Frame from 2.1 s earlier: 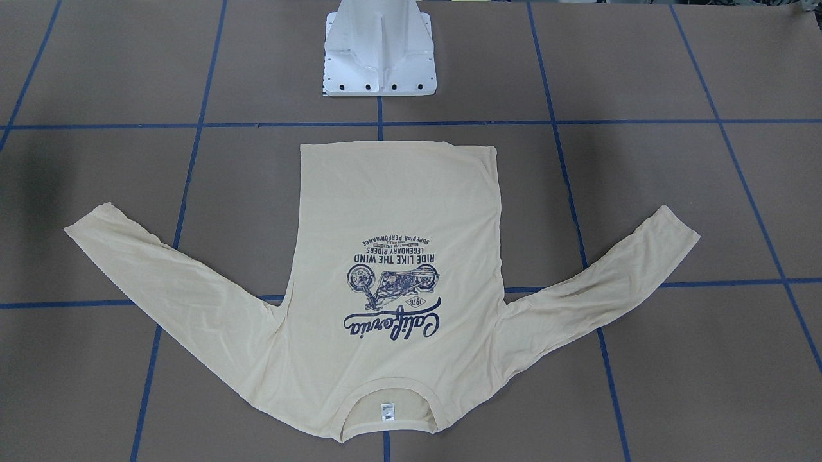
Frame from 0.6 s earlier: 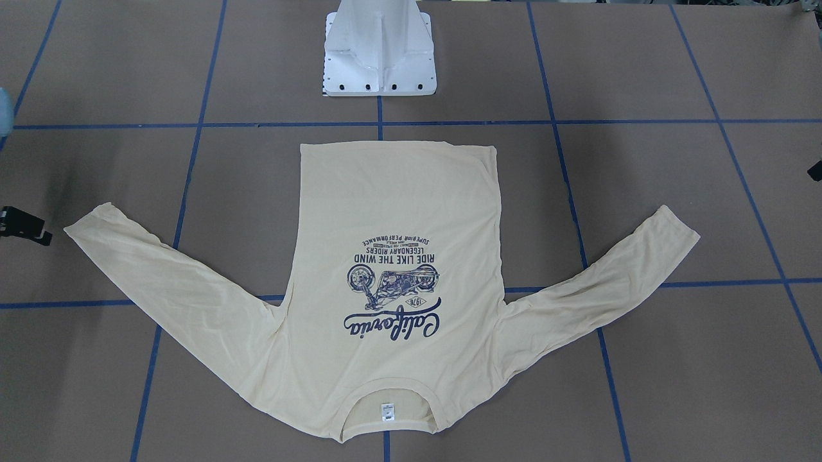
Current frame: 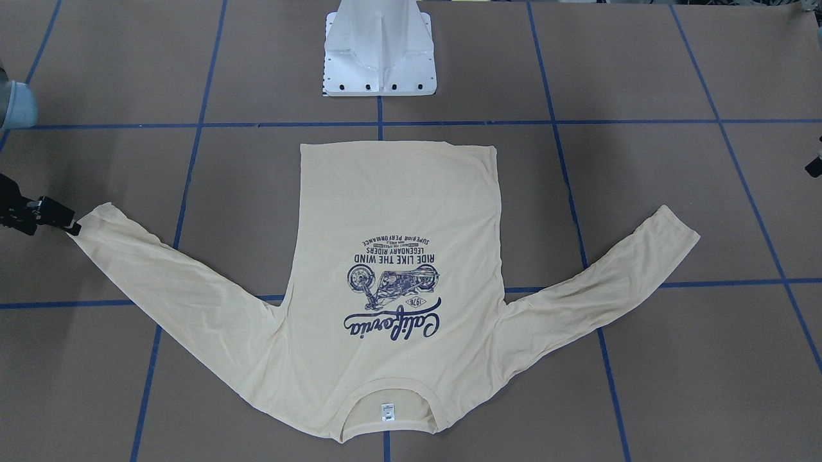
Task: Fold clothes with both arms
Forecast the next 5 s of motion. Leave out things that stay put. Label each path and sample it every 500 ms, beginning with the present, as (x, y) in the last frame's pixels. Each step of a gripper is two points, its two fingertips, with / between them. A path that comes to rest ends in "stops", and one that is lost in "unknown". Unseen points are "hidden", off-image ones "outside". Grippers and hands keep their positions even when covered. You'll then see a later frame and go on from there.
cream long-sleeve printed shirt: (387, 293) (387, 293) (387, 293) (387, 293) (390, 293) (398, 294) (408, 295) (417, 295) stops
robot's left gripper: outside/(810, 174) outside/(809, 171) outside/(808, 168) outside/(808, 168) outside/(807, 164) outside/(807, 162) outside/(807, 163) outside/(796, 167) (782, 207)/(740, 193) (759, 247)/(720, 236) (739, 253)/(706, 244)
robot's right gripper: (78, 232)/(37, 232) (85, 232)/(49, 232) (86, 232)/(58, 232) (78, 230)/(77, 230) (123, 237)/(123, 237) (260, 272)/(259, 272) (468, 272)/(468, 272) (549, 275)/(527, 275) (562, 273)/(501, 271) (377, 256)/(326, 255) (247, 237)/(201, 239)

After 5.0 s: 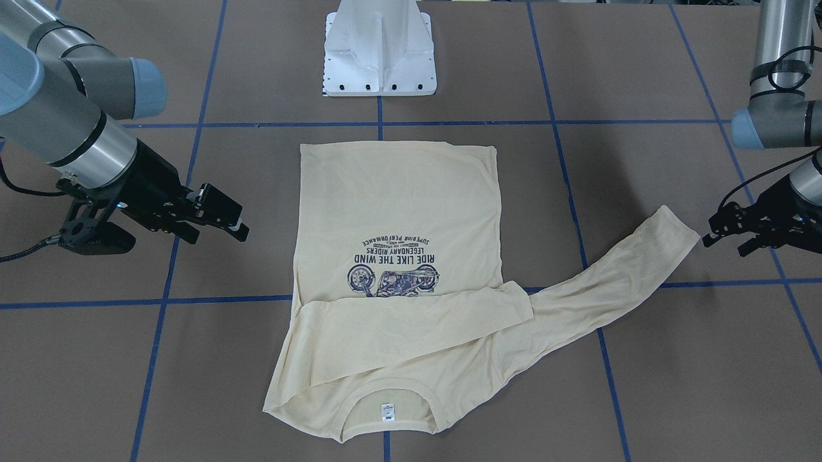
cream long-sleeve printed shirt: (419, 295) (419, 295) (419, 295) (419, 295) (419, 295) (418, 295) (415, 295) (408, 295) (400, 295) stops
robot's left gripper: (738, 253)/(705, 244) (721, 249)/(692, 241) (711, 244)/(686, 238) (707, 239)/(686, 233) (701, 237)/(683, 232) (685, 231)/(684, 231) (641, 208)/(641, 207) (497, 210)/(497, 210) (357, 224)/(356, 224) (323, 241)/(294, 239) (357, 213)/(316, 205)
robot's right gripper: (246, 237)/(200, 239) (233, 237)/(188, 239) (235, 238)/(189, 240) (239, 237)/(193, 239) (240, 237)/(194, 239) (238, 237)/(193, 239) (214, 241)/(170, 242) (131, 250)/(85, 254) (92, 262)/(44, 264) (102, 260)/(56, 260) (223, 197)/(186, 190)

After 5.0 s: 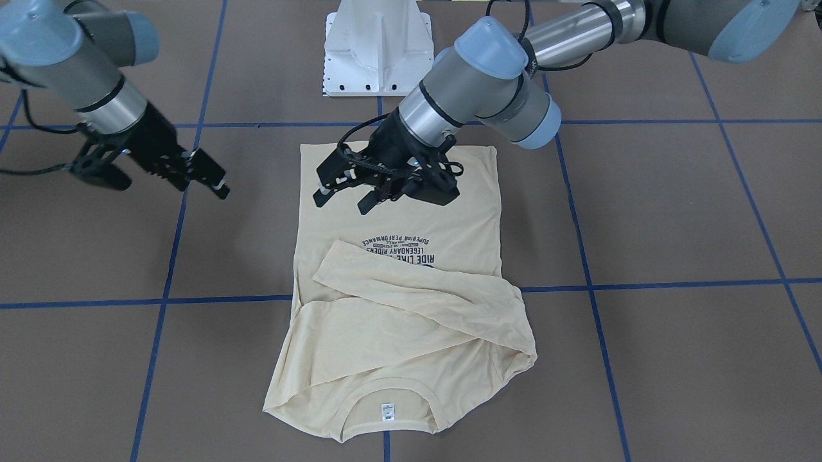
robot's left gripper: (359, 212)/(318, 204) (406, 209)/(368, 198) (410, 210)/(372, 200) stops
robot's right gripper: (227, 195)/(190, 188) (309, 145)/(279, 137) (315, 148)/(287, 138) (316, 149)/(289, 138) (314, 149)/(298, 142) (307, 146)/(307, 146) (305, 146)/(305, 145) (310, 148)/(298, 143) (316, 148)/(293, 138) (314, 149)/(297, 141) (306, 147)/(305, 146)

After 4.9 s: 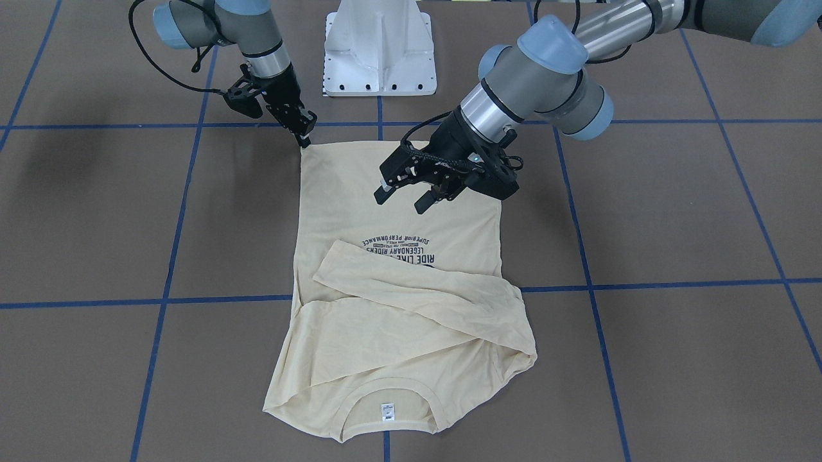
cream long-sleeve printed shirt: (398, 296) (398, 296) (398, 295) (398, 295) (398, 295) (398, 295) (398, 295) (398, 295) (398, 290) (397, 282) (396, 273)
robot's left gripper: (415, 211)/(378, 202) (425, 214)/(389, 207) (485, 184)/(455, 186) (511, 160)/(486, 162) (516, 148)/(492, 150) (506, 142)/(485, 144) (502, 145)/(483, 148) (499, 147)/(485, 149) (490, 146)/(490, 147) (488, 137)/(488, 137) (488, 112)/(488, 112)
robot's right gripper: (309, 148)/(302, 145) (306, 144)/(305, 144) (303, 141)/(303, 140) (303, 141)/(303, 141) (303, 141)/(303, 141) (303, 141)/(303, 140) (303, 141)/(303, 141) (303, 141)/(303, 141) (303, 141)/(303, 141) (304, 140)/(304, 140) (295, 124)/(295, 124)

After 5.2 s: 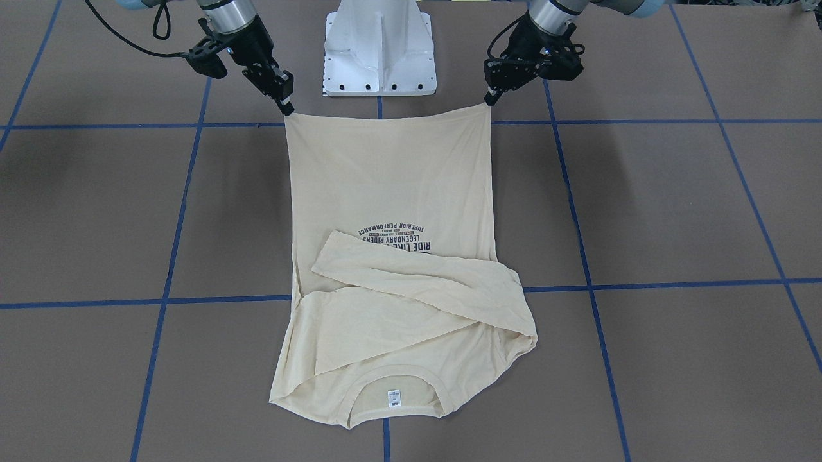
cream long-sleeve printed shirt: (396, 271) (393, 253) (392, 247) (394, 274) (396, 295) (396, 298) (397, 302) stops
robot's left gripper: (487, 104)/(487, 104) (482, 71)/(482, 71) (485, 95)/(484, 95) (498, 161)/(498, 161) (516, 221)/(515, 221) (525, 292)/(525, 292) (533, 319)/(532, 319) (538, 325)/(537, 325) (542, 328)/(540, 329) (568, 335)/(547, 338) (574, 325)/(551, 327)
robot's right gripper: (289, 113)/(289, 113) (269, 96)/(269, 96) (265, 142)/(265, 141) (255, 203)/(255, 203) (257, 278)/(256, 278) (274, 340)/(273, 339) (275, 359)/(274, 359) (277, 368)/(277, 367) (276, 374)/(271, 371) (289, 388)/(264, 368) (282, 341)/(249, 316)

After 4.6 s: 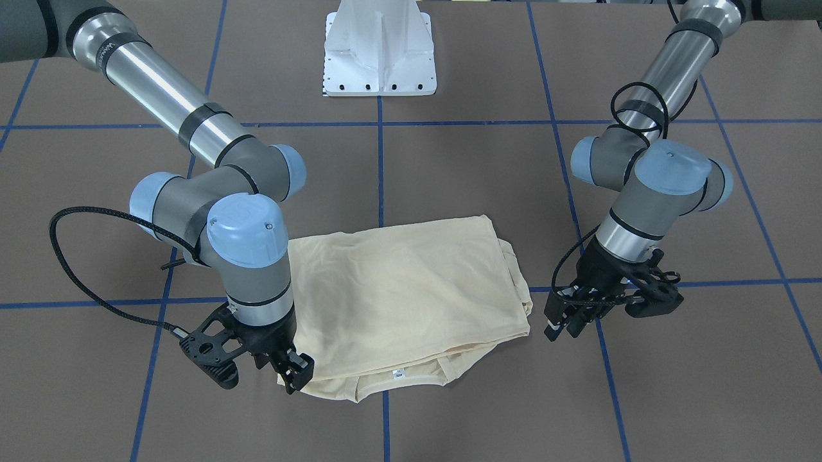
cream long-sleeve printed shirt: (397, 305) (397, 305) (397, 305) (397, 305) (397, 305) (397, 305) (397, 305) (397, 305) (397, 305) (379, 277) (361, 248)
robot's left gripper: (570, 334)/(549, 337) (574, 323)/(550, 325) (575, 320)/(550, 321) (580, 310)/(555, 310) (584, 302)/(558, 301) (584, 301)/(559, 300) (584, 301)/(559, 299) (584, 301)/(559, 299) (584, 300)/(559, 299) (579, 298)/(554, 296) (567, 282)/(542, 279)
robot's right gripper: (291, 387)/(263, 365) (279, 326)/(247, 301) (286, 255)/(261, 233) (302, 243)/(281, 220) (294, 257)/(274, 233) (293, 259)/(275, 236) (296, 255)/(278, 234) (292, 253)/(283, 242) (287, 243)/(286, 242) (268, 186)/(268, 186) (282, 124)/(281, 124)

